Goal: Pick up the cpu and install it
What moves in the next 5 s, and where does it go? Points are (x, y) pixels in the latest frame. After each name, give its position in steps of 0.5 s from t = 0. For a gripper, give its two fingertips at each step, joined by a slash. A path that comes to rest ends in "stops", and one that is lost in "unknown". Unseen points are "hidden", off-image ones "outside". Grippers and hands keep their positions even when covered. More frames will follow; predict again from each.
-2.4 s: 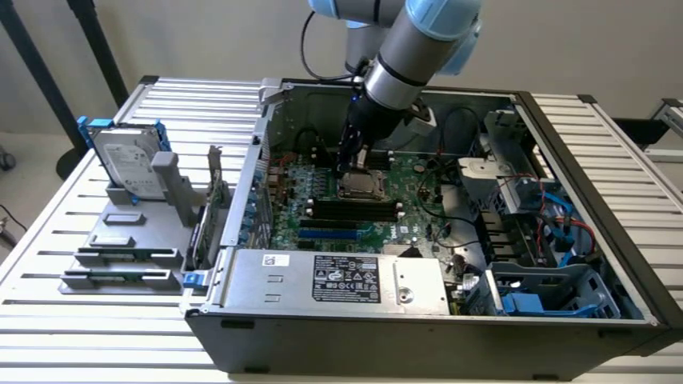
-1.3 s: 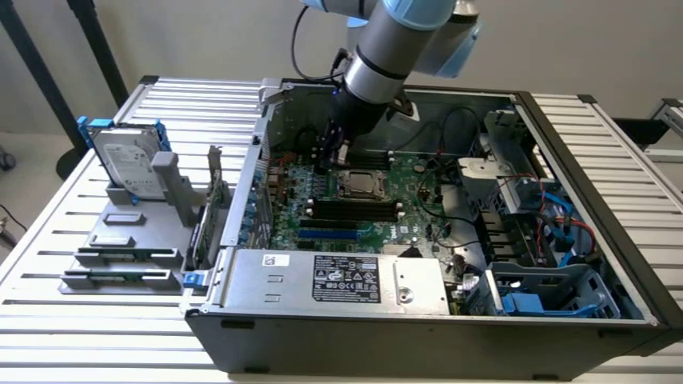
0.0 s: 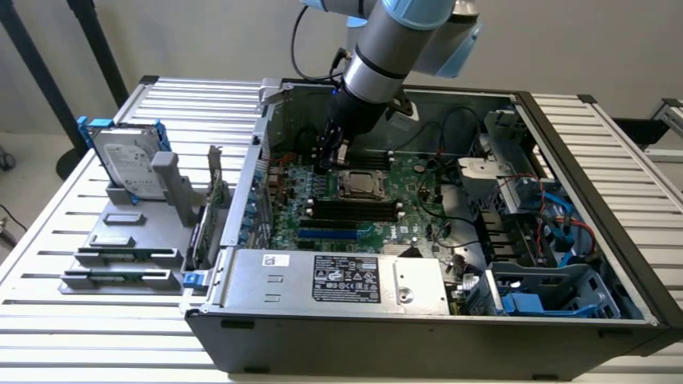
gripper: (321, 175)/(321, 175) (320, 175)/(320, 175) (317, 173)/(317, 172) (317, 171)/(317, 170) (317, 169)/(317, 169) (318, 168)/(318, 167) (320, 166)/(320, 166) (321, 165)/(321, 165) (322, 163)/(322, 163) (321, 161)/(321, 161) (316, 160)/(317, 159)

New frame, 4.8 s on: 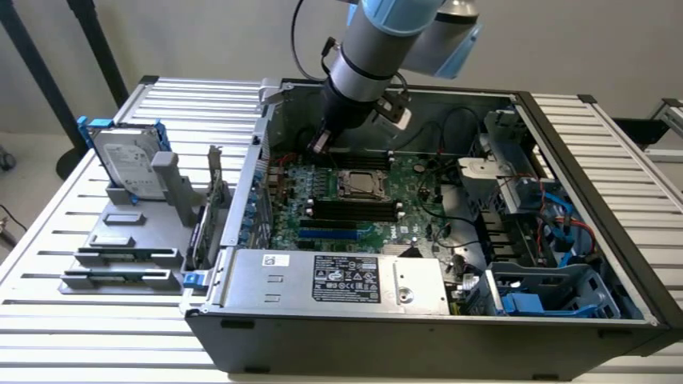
gripper: (318, 160)/(319, 160) (314, 159)/(314, 159) (312, 157)/(312, 157) (314, 154)/(314, 154) (315, 152)/(315, 152) (313, 150)/(313, 150) (314, 150)/(314, 149) (316, 148)/(316, 148) (317, 147)/(318, 147) (319, 145)/(319, 145) (323, 144)/(323, 144)

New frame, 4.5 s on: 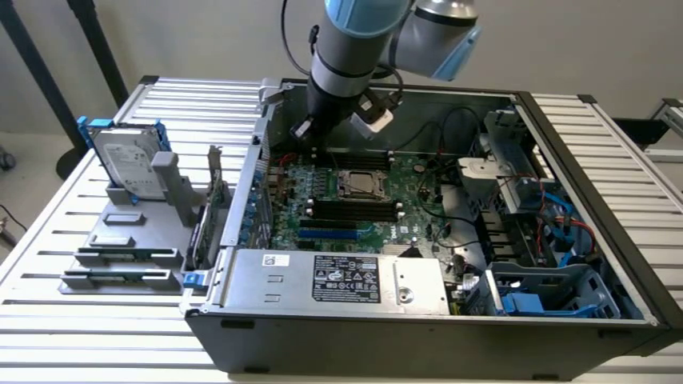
metal CPU socket lever: (332, 154) (335, 153) (339, 153) (344, 153) (347, 154) (350, 156) stops
gripper: (319, 145)/(319, 145) (323, 144)/(323, 144) (330, 143)/(330, 143) (337, 143)/(338, 143) (343, 143)/(343, 143) (344, 145)/(344, 145) (344, 149)/(345, 148) (344, 151)/(344, 151) (343, 153)/(343, 153) (343, 156)/(343, 155) (343, 158)/(343, 158)

